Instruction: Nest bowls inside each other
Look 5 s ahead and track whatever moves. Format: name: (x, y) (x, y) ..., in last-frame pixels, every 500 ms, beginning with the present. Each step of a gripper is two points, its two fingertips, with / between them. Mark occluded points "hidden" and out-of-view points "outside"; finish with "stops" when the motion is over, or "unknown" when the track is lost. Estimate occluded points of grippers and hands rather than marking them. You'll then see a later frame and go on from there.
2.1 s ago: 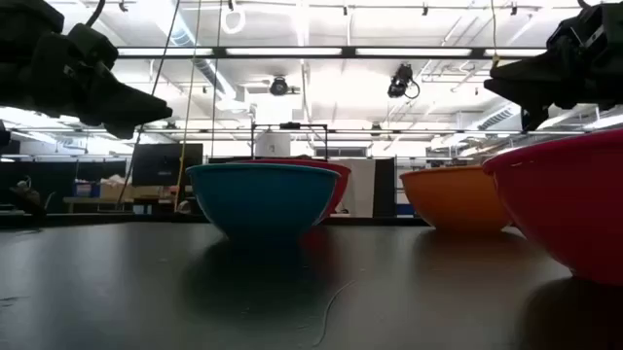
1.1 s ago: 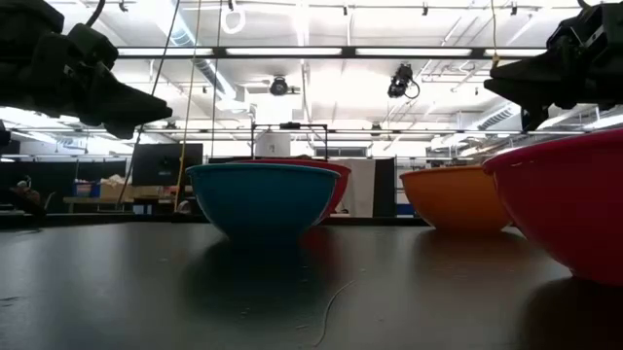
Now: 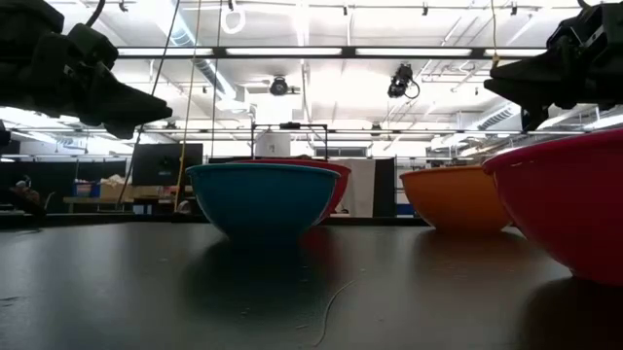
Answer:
left gripper: (166, 103)/(172, 113) (166, 103)/(172, 113) (166, 103)/(172, 113) (167, 100)/(173, 110) (168, 88)/(174, 99) (170, 99)/(176, 108) (180, 115)/(182, 123) (189, 131)/(189, 139) (191, 143)/(189, 150) stops
right gripper: (490, 72)/(484, 85) (490, 72)/(484, 85) (489, 70)/(483, 81) (484, 61)/(482, 70) (481, 66)/(481, 79) (470, 86)/(473, 97) (438, 110)/(445, 117) (405, 133)/(417, 137) (418, 157)/(426, 161) (436, 177)/(438, 181) (444, 182)/(445, 187)

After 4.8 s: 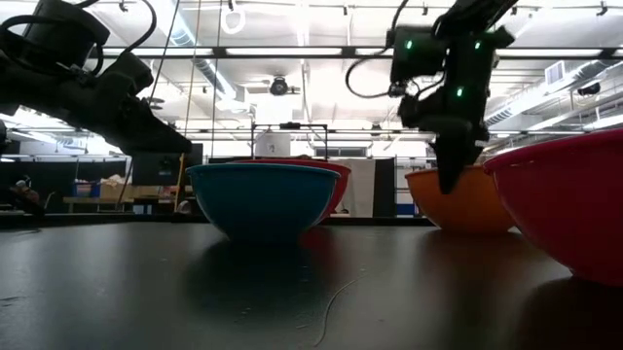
orange bowl: (468, 199) (454, 171) (326, 132) (295, 153) (293, 160) hidden hidden hidden hidden hidden hidden
left gripper: (192, 143)/(191, 150) (194, 142)/(192, 149) (195, 140)/(193, 146) (196, 139)/(194, 146) (193, 142)/(191, 150) (190, 151)/(188, 159) (159, 83)/(130, 106) (47, 89)/(42, 99) (0, 180)/(0, 190) (39, 90)/(34, 102) (78, 0)/(68, 15)
right gripper: (445, 189)/(446, 193) (444, 172)/(445, 177) (317, 132)/(320, 137) (283, 146)/(286, 150) (284, 127)/(289, 130) (296, 155)/(300, 158) (281, 111)/(294, 112) (282, 135)/(298, 139) (280, 137)/(296, 140) (275, 87)/(289, 98) (271, 36)/(282, 56)

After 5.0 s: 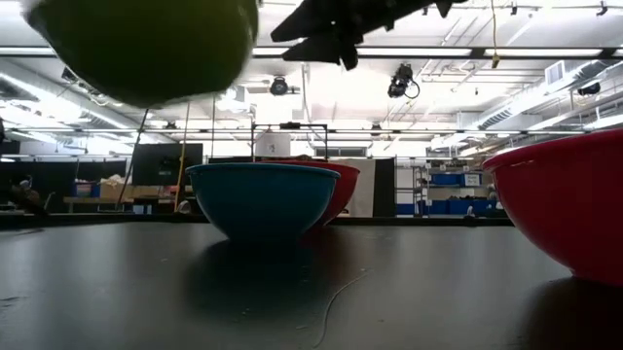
green bowl: (144, 37) (216, 89) (270, 121) (288, 122) (301, 123) (298, 162) (297, 183) hidden hidden hidden hidden
blue bowl: (263, 202) (263, 202) (263, 202) (263, 202) (263, 202) (263, 202) (263, 202) (263, 202) (263, 202) (263, 202) (274, 195)
left gripper: (78, 0)/(68, 15) (189, 67)/(179, 70) (261, 108)/(252, 105) (273, 103)/(264, 101) (270, 76)/(263, 74) (264, 70)/(257, 71) (259, 72)/(253, 73) (246, 105)/(238, 106) (212, 172)/(204, 173) (223, 158)/(217, 159) (228, 154)/(222, 156)
right gripper: (271, 36)/(282, 56) (282, 57)/(293, 70) (290, 68)/(302, 76) (307, 92)/(317, 95) (321, 103)/(328, 106) (319, 142)/(326, 145) (315, 148)/(325, 154) (305, 127)/(317, 136) (288, 120)/(299, 132) (292, 166)/(305, 174) (302, 173)/(314, 179)

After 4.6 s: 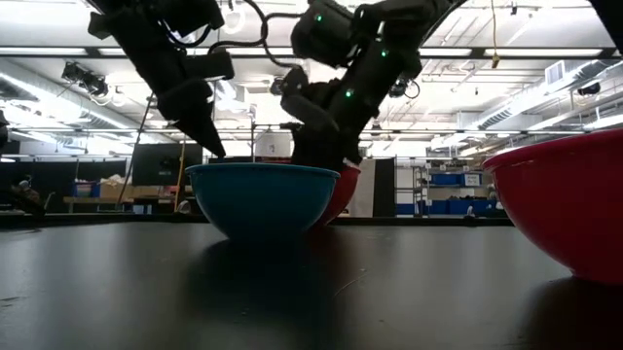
blue bowl: (263, 202) (276, 194) (290, 185) hidden hidden hidden hidden hidden hidden hidden hidden
small pink bowl: (611, 207) (611, 207) (611, 207) (611, 207) (611, 207) (611, 207) (611, 207) (611, 207) (611, 207) (568, 209) (513, 211)
left gripper: (225, 156)/(219, 157) (228, 154)/(223, 155) (232, 153)/(227, 154) (235, 151)/(230, 153) (242, 145)/(237, 148) (247, 142)/(242, 145) (247, 143)/(242, 146) (250, 142)/(245, 144) (252, 139)/(247, 142) (256, 135)/(252, 138) (262, 130)/(258, 133)
right gripper: (293, 175)/(307, 183) (305, 172)/(315, 179) (316, 169)/(324, 175) (324, 153)/(332, 157) (351, 118)/(362, 121) (352, 144)/(363, 148) (341, 164)/(351, 165) (393, 108)/(400, 116) (455, 79)/(494, 103) (458, 98)/(492, 118) (447, 126)/(464, 137)

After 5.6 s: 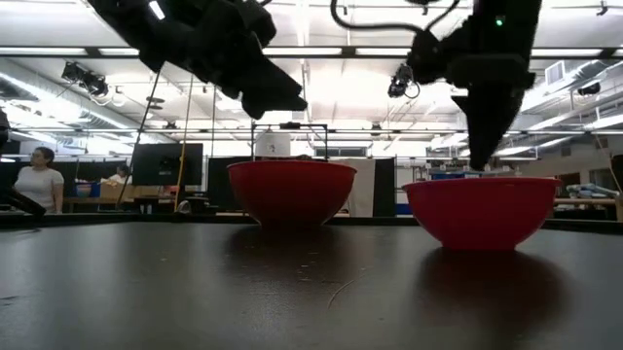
small pink bowl: (481, 213) (481, 213) (481, 213) (547, 211) (563, 213) (563, 209) (566, 201) (533, 193) (439, 166) (339, 112) (298, 151)
left gripper: (302, 88)/(307, 106) (346, 105)/(349, 122) (405, 135)/(400, 161) (434, 184)/(424, 202) (461, 168)/(447, 193) (476, 179)/(461, 202) (484, 187)/(472, 205) (455, 168)/(447, 180) (381, 122)/(378, 134) (299, 77)/(298, 90) (265, 101)/(262, 111)
right gripper: (471, 165)/(479, 170) (506, 187)/(515, 193) (484, 95)/(493, 105) (501, 111)/(510, 118) (534, 114)/(545, 120) (538, 112)/(549, 119) (546, 139)/(555, 146) (516, 180)/(525, 185) (422, 161)/(430, 164) (346, 116)/(353, 118) (315, 147)/(321, 150)

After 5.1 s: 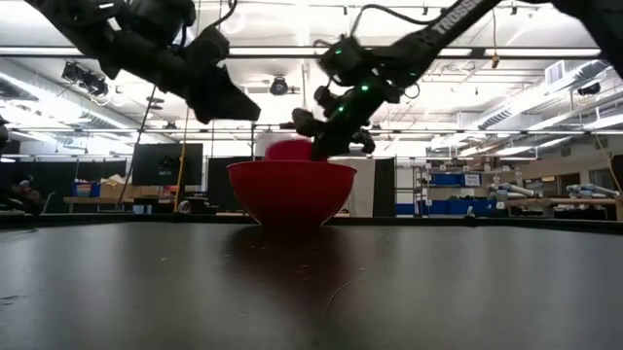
left gripper: (261, 110)/(257, 119) (245, 107)/(242, 115) (229, 103)/(227, 111) (207, 85)/(207, 94) (180, 57)/(184, 68) (176, 68)/(180, 77) (179, 88)/(181, 93) (179, 87)/(181, 92) (179, 81)/(181, 87) (180, 84)/(182, 90) (180, 87)/(182, 92)
right gripper: (311, 157)/(316, 160) (323, 145)/(332, 148) (336, 132)/(347, 136) (373, 94)/(382, 99) (427, 41)/(429, 47) (455, 53)/(455, 58) (477, 81)/(476, 87) (481, 71)/(479, 78) (486, 76)/(484, 82) (484, 86)/(483, 91) (483, 93)/(482, 99)

